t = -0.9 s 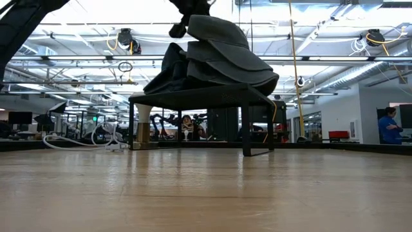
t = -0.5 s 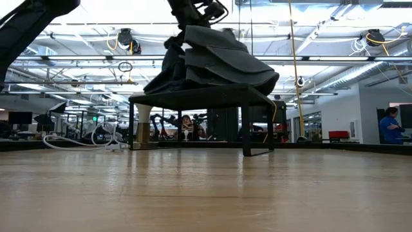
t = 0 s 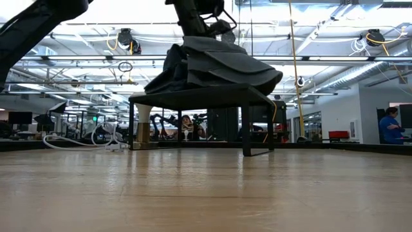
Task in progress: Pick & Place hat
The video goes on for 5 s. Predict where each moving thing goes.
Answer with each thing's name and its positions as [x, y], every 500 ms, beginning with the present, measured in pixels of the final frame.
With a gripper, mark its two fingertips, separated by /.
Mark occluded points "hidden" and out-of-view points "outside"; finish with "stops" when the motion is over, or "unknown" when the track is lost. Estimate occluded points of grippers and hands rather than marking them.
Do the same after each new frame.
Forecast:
robot's left gripper: [207, 70]/[209, 70] [200, 69]/[212, 63] [199, 55]/[215, 43] [182, 16]/[195, 2] outside outside outside [105, 27]/[102, 7] [105, 53]/[101, 36] [103, 57]/[98, 41] [110, 69]/[105, 52]
robot's right gripper: outside outside outside outside outside outside [282, 10]/[277, 21] [293, 41]/[287, 51] [304, 58]/[297, 67] [304, 64]/[298, 71] [303, 70]/[299, 76]

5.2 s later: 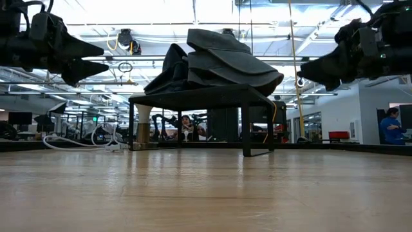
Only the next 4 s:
robot's right gripper: [304, 76]/[300, 82] [315, 99]/[310, 103] [316, 92]/[313, 98] [313, 80]/[309, 86] stops

